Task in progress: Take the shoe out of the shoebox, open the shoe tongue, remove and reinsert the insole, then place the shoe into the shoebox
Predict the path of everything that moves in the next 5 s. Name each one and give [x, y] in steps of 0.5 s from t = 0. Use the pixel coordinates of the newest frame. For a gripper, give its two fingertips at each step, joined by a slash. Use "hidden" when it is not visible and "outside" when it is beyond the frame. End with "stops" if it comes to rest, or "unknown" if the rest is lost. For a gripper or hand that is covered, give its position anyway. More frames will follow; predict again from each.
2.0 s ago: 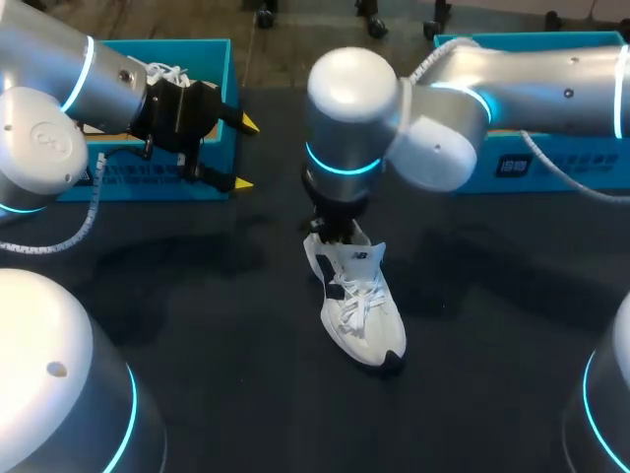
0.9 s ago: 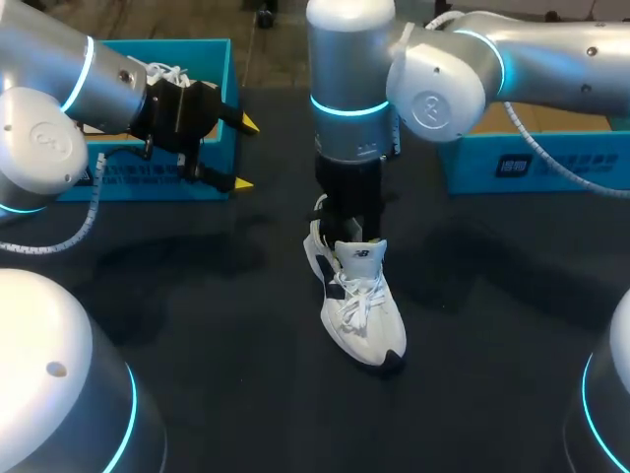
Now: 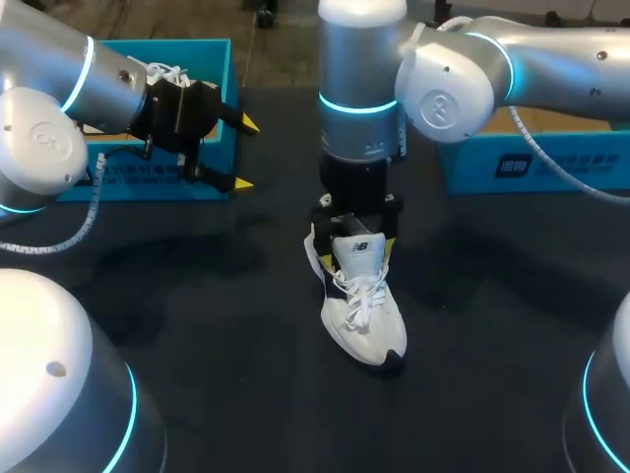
robot's right gripper: [331, 266]/[380, 253] [334, 269]/[386, 256] [334, 275]/[385, 266] [346, 263]/[363, 259] [349, 255]/[365, 251] [338, 253]/[355, 248] [342, 243]/[359, 236] [344, 243]/[351, 241] [341, 228]/[361, 214] [338, 212]/[359, 171] [343, 214]/[350, 169]

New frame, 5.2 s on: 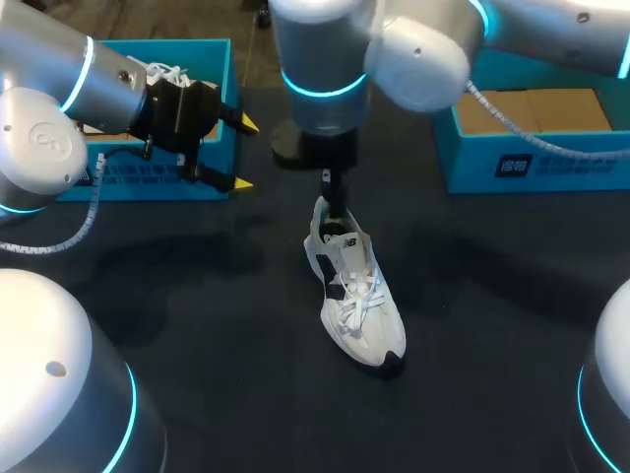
white sneaker with black patch: [356, 290] [356, 287] [355, 284] [354, 282] [379, 232] [404, 182] [417, 155] [446, 135] [505, 111] [572, 94] [585, 96]
robot's right gripper: [341, 218]/[342, 174] [332, 219]/[324, 178] [338, 228]/[327, 193] [329, 217]/[327, 209] [338, 187]/[336, 182] [357, 124]/[355, 118] [380, 85]/[378, 80] [388, 77]/[386, 72] [475, 53]/[473, 48] [530, 39]/[527, 34] [551, 37]/[550, 32]

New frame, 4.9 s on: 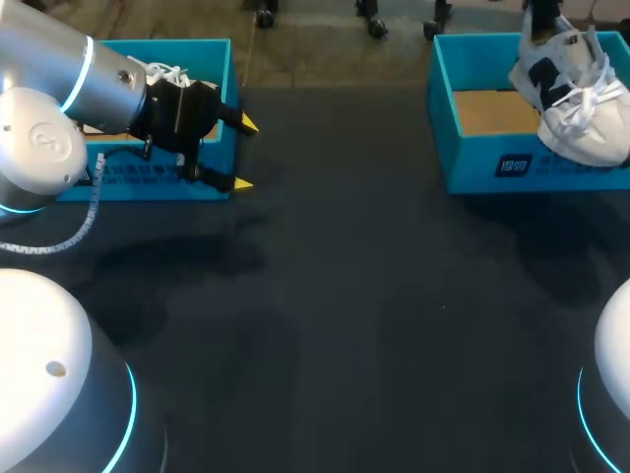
white sneaker with black patch: [576, 97] [618, 93] [618, 93] [600, 90] [586, 79] [573, 67] [565, 72] [559, 82] [555, 100] [553, 112] [551, 120]
robot's right gripper: [540, 38]/[538, 33] [608, 34]/[607, 29] outside outside outside outside outside outside outside outside outside

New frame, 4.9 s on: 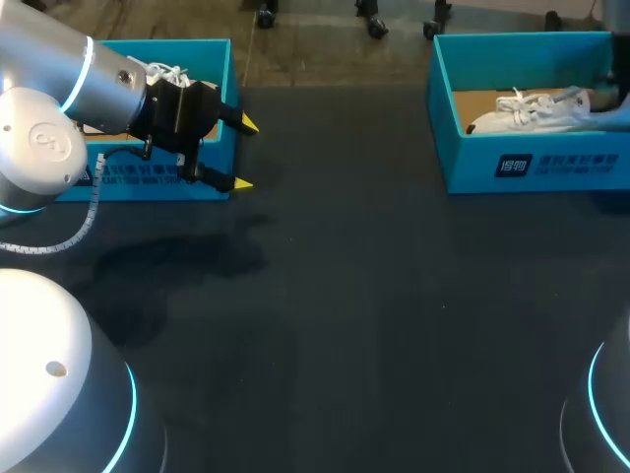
white sneaker with black patch: [551, 119] [552, 125] [552, 131] stops
robot's left gripper: [253, 137]/[249, 184] [253, 137]/[249, 184] [253, 137]/[249, 184] [253, 137]/[249, 184] [253, 137]/[249, 184] [232, 105]/[214, 154] [211, 86]/[176, 124] [186, 76]/[141, 96] [154, 70]/[115, 92] [150, 67]/[112, 89] [145, 63]/[105, 83]
robot's right gripper: outside [628, 135]/outside [622, 138]/outside [604, 127]/outside [603, 112]/outside [596, 120]/outside [591, 128]/outside [581, 133]/outside [565, 124]/[616, 121] [564, 117]/[615, 116] [562, 114]/[613, 114]

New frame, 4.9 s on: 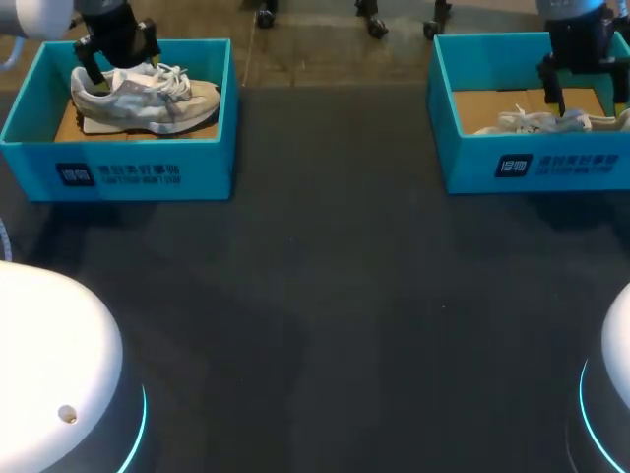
beige and white sneaker: [144, 101] [144, 101] [144, 101] [144, 101] [144, 101] [144, 101] [143, 100] [141, 95] [136, 85] [121, 48] [98, 14]
robot's left gripper: [149, 66]/[110, 87] [128, 65]/[84, 78] [103, 69]/[58, 68] [96, 71]/[52, 69] [97, 75]/[54, 72] [91, 82]/[63, 80] [87, 92]/[64, 90] [85, 100]/[68, 98] [75, 96]/[71, 96] [59, 63]/[54, 63] [34, 23]/[29, 24]
robot's right gripper: [564, 117]/[615, 117] [569, 125]/[624, 124] [579, 158]/outside [586, 169]/outside stops

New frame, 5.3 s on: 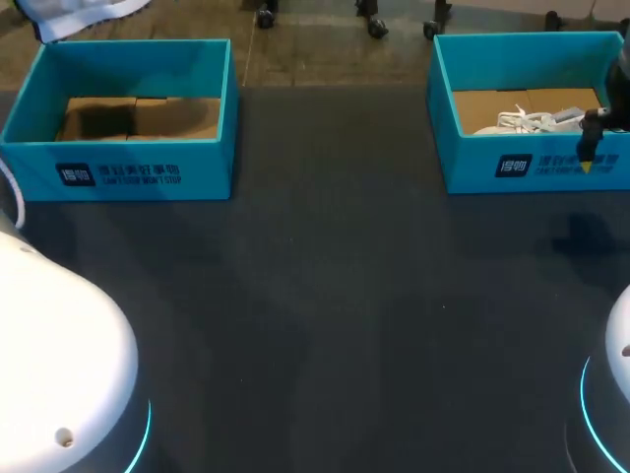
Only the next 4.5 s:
beige and white sneaker: [81, 4] [93, 5] [119, 8] [162, 21] [202, 56] [237, 100] [284, 146] [329, 188] [347, 214] [355, 237]
robot's left gripper: [23, 4]/[18, 4] [27, 6]/[21, 7] [54, 9]/[48, 9] [84, 30]/[77, 30] [112, 66]/[105, 66] [138, 113]/[131, 112] [186, 161]/[179, 160] [225, 193]/[218, 192] [244, 216]/[238, 215] [254, 244]/[248, 244]

